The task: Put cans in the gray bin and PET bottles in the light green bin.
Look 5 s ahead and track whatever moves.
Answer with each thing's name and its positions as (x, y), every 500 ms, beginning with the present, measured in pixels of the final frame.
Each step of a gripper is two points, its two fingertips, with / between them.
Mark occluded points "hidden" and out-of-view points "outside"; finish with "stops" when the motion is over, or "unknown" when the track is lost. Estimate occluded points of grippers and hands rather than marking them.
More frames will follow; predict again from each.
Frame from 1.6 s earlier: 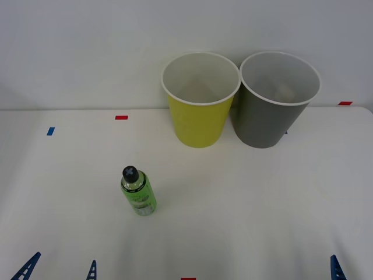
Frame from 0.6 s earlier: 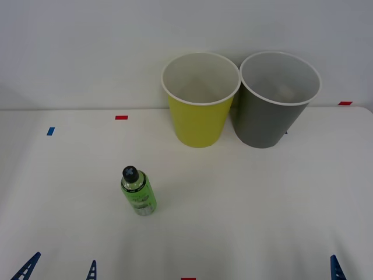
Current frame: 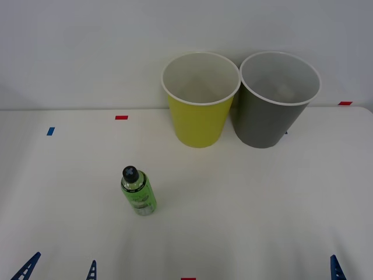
robot's left gripper: (92, 263)/(40, 256) (92, 263)/(40, 256) (92, 263)/(40, 256) (94, 265)/(44, 257) (96, 258)/(51, 241) (115, 243)/(78, 219) (136, 225)/(103, 199) (152, 210)/(121, 184) (161, 199)/(131, 173) (162, 191)/(137, 170) (153, 182)/(147, 177)

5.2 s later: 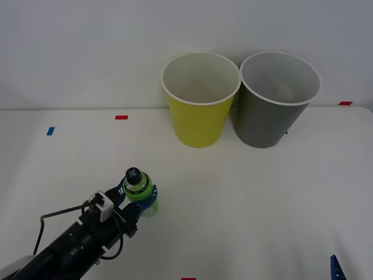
green PET bottle: (140, 193) (147, 186) (145, 165) (126, 138) (110, 92) (123, 58) (149, 36) (175, 14) (185, 20) (193, 28) (202, 36)
robot's left gripper: (153, 183)/(147, 178) (159, 178)/(153, 173) (162, 158)/(156, 153) (144, 136)/(138, 130) (122, 88)/(114, 80) (134, 41)/(126, 34) (160, 11)/(151, 6) outside outside outside (226, 6)/outside

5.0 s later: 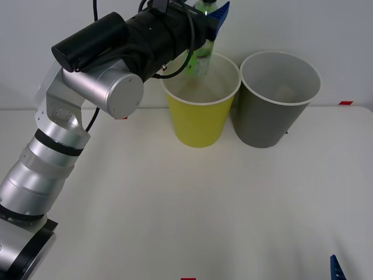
green PET bottle: (202, 36) (203, 67) (204, 98) (205, 111) stops
robot's left gripper: (226, 6)/outside (220, 9)/outside (169, 54)/(126, 33) (152, 70)/(108, 47) (137, 87)/(92, 64) (116, 132)/(69, 111) (108, 177)/(63, 160) (98, 211)/(50, 197) (89, 242)/(39, 229) (86, 245)/(36, 232) (86, 245)/(36, 232)

